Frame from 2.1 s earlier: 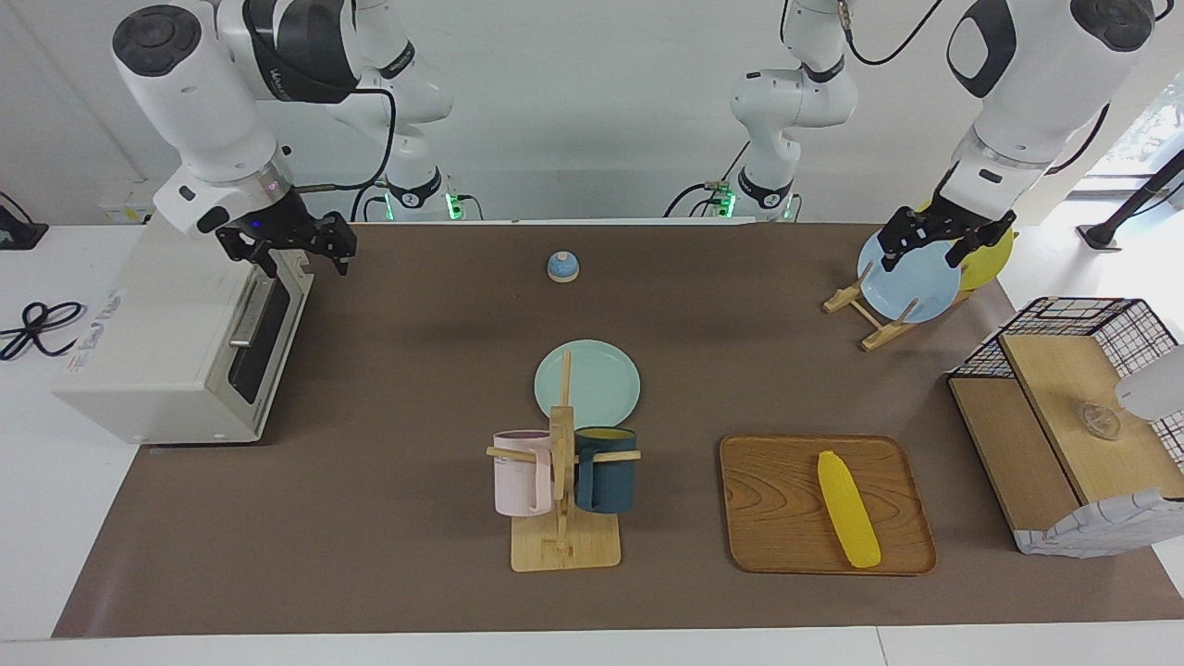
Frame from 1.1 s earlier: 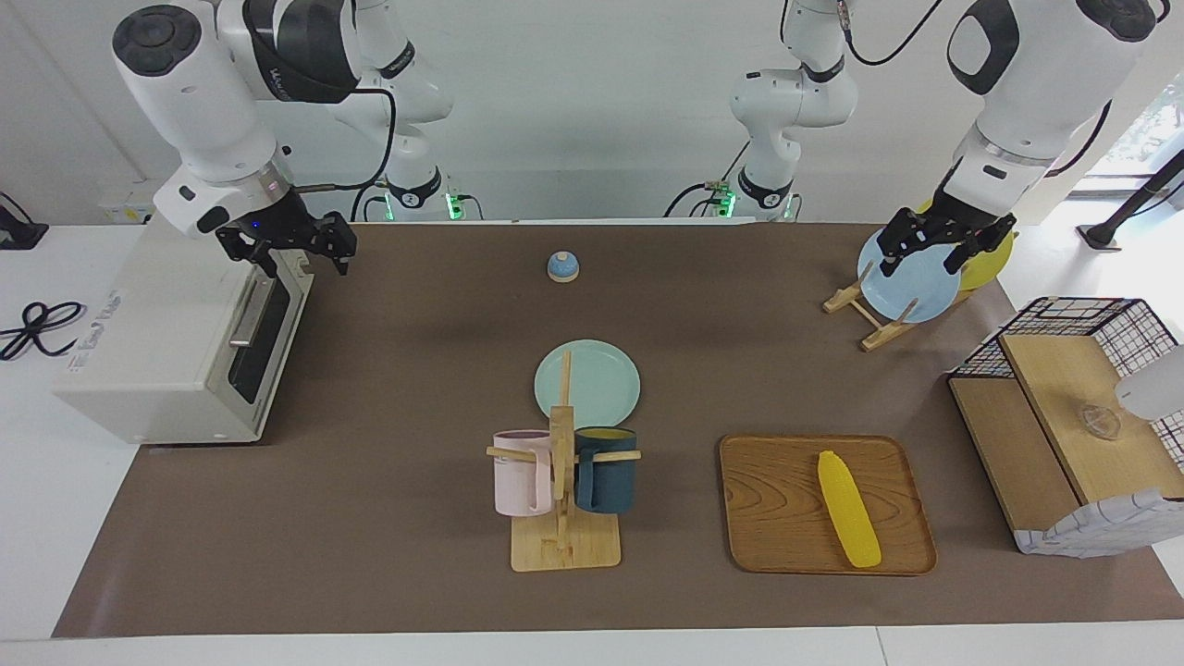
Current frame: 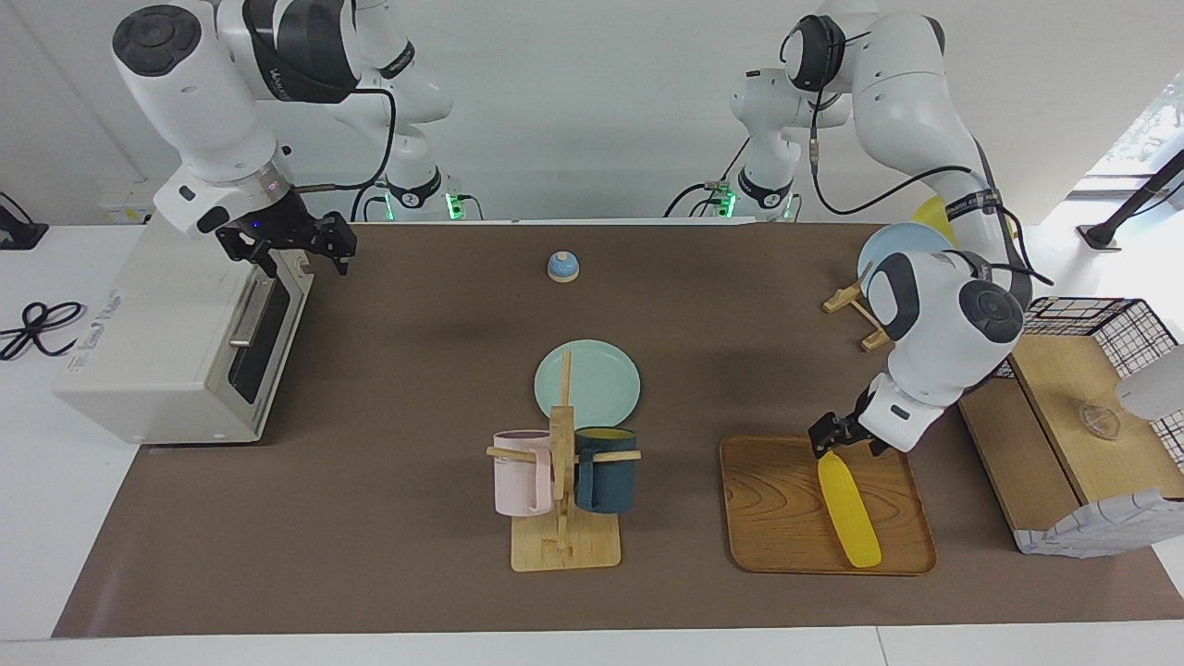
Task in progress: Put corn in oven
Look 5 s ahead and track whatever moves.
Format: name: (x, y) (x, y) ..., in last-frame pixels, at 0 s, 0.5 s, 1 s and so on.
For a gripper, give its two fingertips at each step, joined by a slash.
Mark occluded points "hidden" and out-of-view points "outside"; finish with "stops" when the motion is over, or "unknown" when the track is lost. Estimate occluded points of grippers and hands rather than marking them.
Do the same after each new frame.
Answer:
yellow corn cob: (847, 509) (847, 509) (847, 509) (849, 510) (849, 506) (824, 472) (706, 375) (612, 349) (587, 359) stops
oven door with glass window: (266, 340) (266, 340) (266, 340) (266, 340) (266, 340) (266, 340) (267, 340) (272, 340) (289, 346) (304, 354) (314, 360)
robot's left gripper: (824, 451)/(877, 448) (825, 486)/(878, 483) (822, 501)/(874, 498) (827, 511)/(873, 508) (836, 514)/(866, 512) (815, 479)/(844, 475) (679, 372)/(710, 369) (593, 349)/(622, 349) (570, 368)/(598, 368) (564, 369)/(597, 370) (607, 371)/(656, 369)
robot's right gripper: (275, 272)/(341, 270) (279, 272)/(344, 269) (276, 279)/(332, 278) (297, 294)/(300, 294) (264, 300)/(264, 300) (247, 308)/(247, 308) (251, 309)/(252, 309) (276, 314)/(276, 314) (325, 333)/(326, 333) (355, 360)/(355, 360) (364, 368)/(365, 368)

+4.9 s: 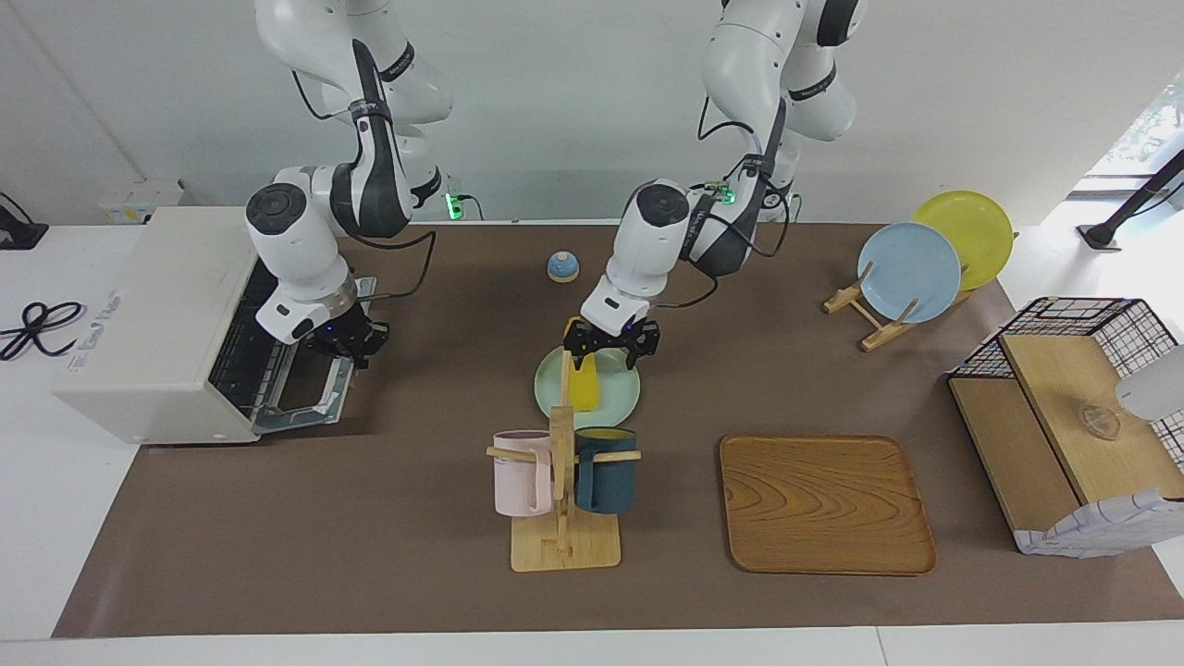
yellow corn cob: (581, 364) (581, 364) (581, 364) (581, 364) (581, 364) (581, 364) (581, 360) (543, 362) (458, 352) (350, 335) (286, 339)
pale green plate: (586, 385) (586, 385) (586, 385) (586, 385) (586, 385) (586, 385) (581, 367) (546, 365) (467, 354) (357, 335) (292, 340)
robot's left gripper: (576, 370)/(623, 369) (746, 366)/(798, 360) (862, 339)/(918, 335) (886, 294)/(944, 289) (888, 286)/(947, 282) stops
robot's right gripper: (361, 365)/(362, 365) (371, 376)/(372, 376) (402, 378)/(407, 378) (553, 346)/(581, 345) (627, 360)/(656, 358) (622, 368)/(649, 367) (629, 366)/(631, 366) (605, 359)/(607, 359) (523, 350)/(525, 351) (403, 336)/(405, 337) (341, 346)/(342, 346)

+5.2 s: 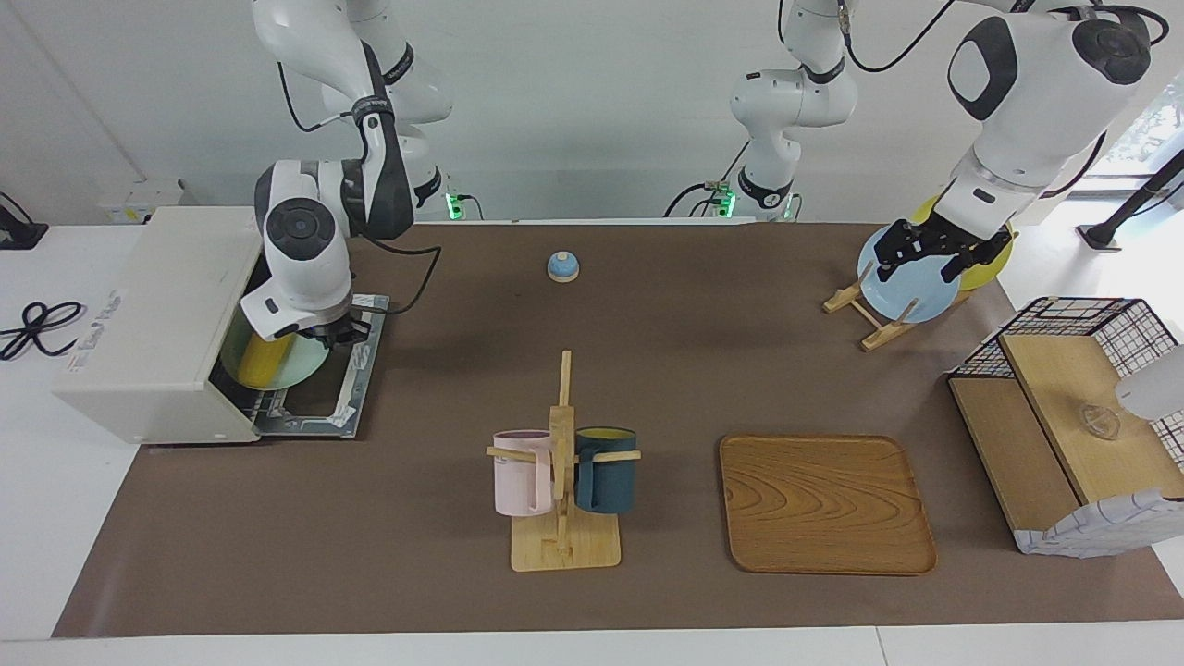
yellow corn cob: (270, 342) (248, 340) (257, 339) (261, 339) (261, 339) (261, 339) (261, 339) (259, 338) (245, 334) (232, 334) hidden
pale green plate: (276, 344) (256, 342) (262, 340) (266, 340) (266, 340) (266, 340) (266, 340) (264, 340) (249, 336) (234, 335) hidden
oven door with glass window: (324, 364) (324, 364) (324, 364) (324, 364) (324, 364) (324, 364) (324, 364) (322, 363) (307, 355) (279, 343) (268, 340)
robot's right gripper: (328, 346)/(330, 346) (306, 345)/(308, 346) (306, 345)/(315, 346) (298, 344)/(318, 348) (365, 355)/(365, 355) (386, 378)/(386, 378) (382, 381)/(383, 381) (374, 379)/(375, 379) (355, 357)/(355, 357) (294, 327)/(294, 327) (260, 316)/(261, 316)

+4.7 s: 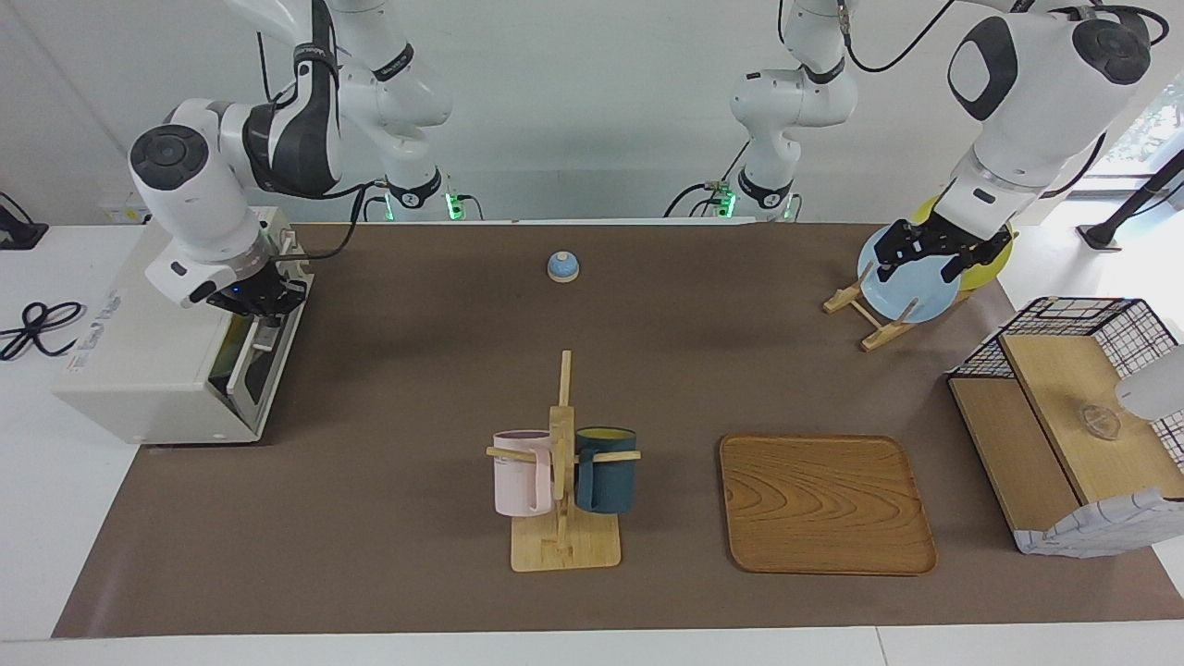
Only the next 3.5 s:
robot's right gripper: (276, 322)/(276, 322) (260, 306)/(261, 306) (261, 296)/(297, 293) (328, 286)/(393, 280) (318, 270)/(384, 267) (287, 273)/(353, 273) (276, 272)/(342, 274) (274, 269)/(341, 270)

